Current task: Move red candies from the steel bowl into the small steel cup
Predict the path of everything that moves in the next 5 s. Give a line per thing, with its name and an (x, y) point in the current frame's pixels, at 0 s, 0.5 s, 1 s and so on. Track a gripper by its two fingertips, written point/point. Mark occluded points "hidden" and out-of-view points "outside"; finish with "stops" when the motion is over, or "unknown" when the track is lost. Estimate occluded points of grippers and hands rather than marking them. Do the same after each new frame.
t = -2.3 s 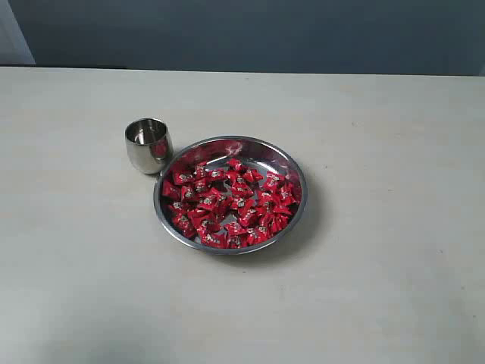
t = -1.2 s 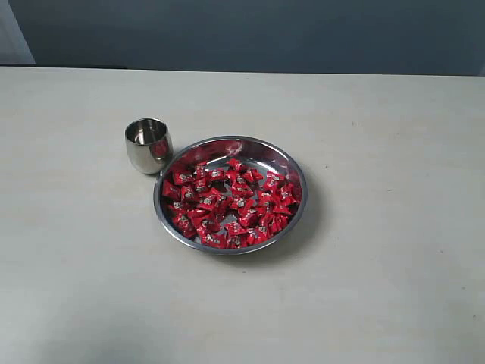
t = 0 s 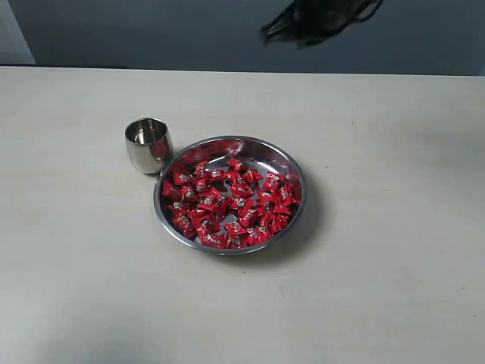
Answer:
red wrapped candy: (236, 165) (236, 165) (236, 165) (235, 163) (228, 155) (176, 112) (137, 103) (142, 118) hidden hidden hidden
robot's right gripper: (289, 54)/(289, 54) (216, 154)/(239, 144) (224, 168)/(244, 159) (227, 172)/(243, 165) (229, 161)/(230, 160) (172, 110)/(173, 110) (131, 98)/(131, 98) (137, 115)/(147, 112) (138, 115)/(157, 107) (177, 153)/(199, 140) (189, 188)/(210, 175)

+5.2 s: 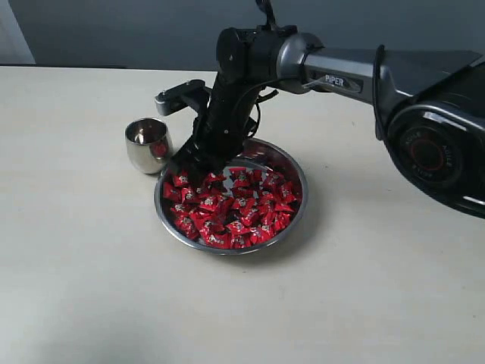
red wrapped candy: (202, 189) (191, 169) (180, 149) (170, 130) (151, 120) hidden hidden hidden hidden hidden hidden
red wrapped candy: (215, 177) (216, 177) (217, 176) (217, 175) (217, 175) (217, 175) (217, 175) (217, 175) (219, 177) (206, 159) (153, 114)
robot's right gripper: (189, 187)/(210, 175) (188, 195)/(209, 183) (193, 180)/(197, 178) (164, 127)/(167, 126) (141, 116)/(145, 115) (140, 132)/(159, 125) (188, 160)/(204, 149) (203, 175)/(218, 163) (208, 182)/(221, 173) (201, 154)/(209, 149) (144, 110)/(154, 107)

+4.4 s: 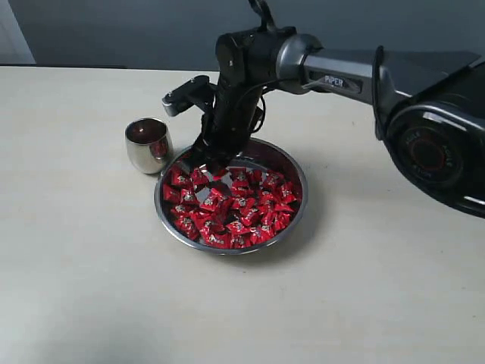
red wrapped candy: (218, 171) (155, 111) (145, 127) hidden hidden hidden hidden hidden hidden hidden hidden
red wrapped candy: (199, 178) (198, 178) (198, 178) (198, 178) (198, 178) (199, 180) (189, 159) (170, 117) (155, 99) (153, 118) (153, 139)
robot's right gripper: (210, 174)/(217, 168) (144, 106)/(154, 103) (140, 120)/(156, 115) (178, 160)/(192, 152) (180, 176)/(201, 162) (183, 184)/(203, 171) (192, 184)/(199, 179) (160, 115)/(169, 112) (141, 96)/(150, 93) (142, 118)/(154, 113) (155, 143)/(176, 132)

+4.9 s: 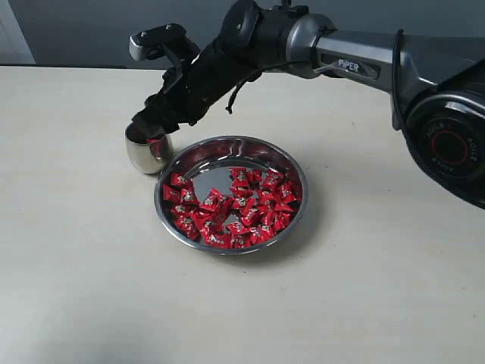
red wrapped candy: (189, 196) hidden hidden hidden hidden (146, 126) (147, 133) stops
robot's right gripper: (140, 133)/(161, 123) (175, 183)/(195, 171) (174, 206)/(194, 196) (178, 201)/(188, 196) (154, 128)/(165, 124) (135, 117)/(152, 112) (147, 153)/(163, 145) (170, 173)/(188, 160) (171, 182)/(190, 167) (169, 188)/(189, 175) (178, 179)/(178, 179)

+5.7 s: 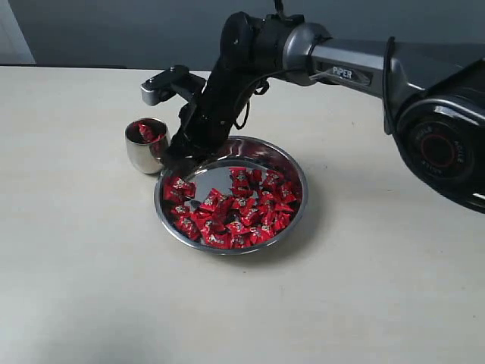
red wrapped candy: (184, 187) (185, 188) (185, 190) (185, 190) (184, 191) (184, 192) (183, 193) (173, 171) (158, 133) (144, 126) (145, 133)
robot's right gripper: (173, 177)/(186, 167) (167, 191)/(184, 179) (171, 187)/(180, 181) (183, 185)/(183, 185) (168, 188)/(186, 175) (166, 189)/(182, 176) (168, 197)/(184, 184) (175, 193)/(182, 187) (165, 159)/(172, 154) (141, 119)/(149, 115) (136, 125)/(150, 118)

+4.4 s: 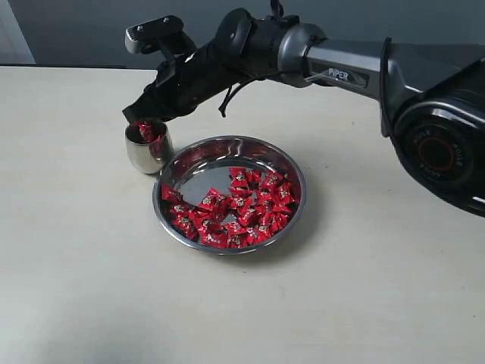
red wrapped candy: (144, 124) (145, 131) stops
red wrapped candy: (180, 209) (180, 209) (180, 209) (180, 209) (178, 197) (177, 182) (175, 166) (160, 117) (153, 111) (144, 123) (142, 126)
robot's right gripper: (140, 115)/(149, 111) (136, 125)/(150, 118) (136, 151)/(149, 142) (158, 200)/(169, 191) (159, 205)/(170, 197) (168, 193)/(168, 193) (161, 161)/(162, 160) (148, 106)/(148, 106) (143, 99)/(143, 99) (137, 108)/(149, 102) (146, 162)/(157, 154)

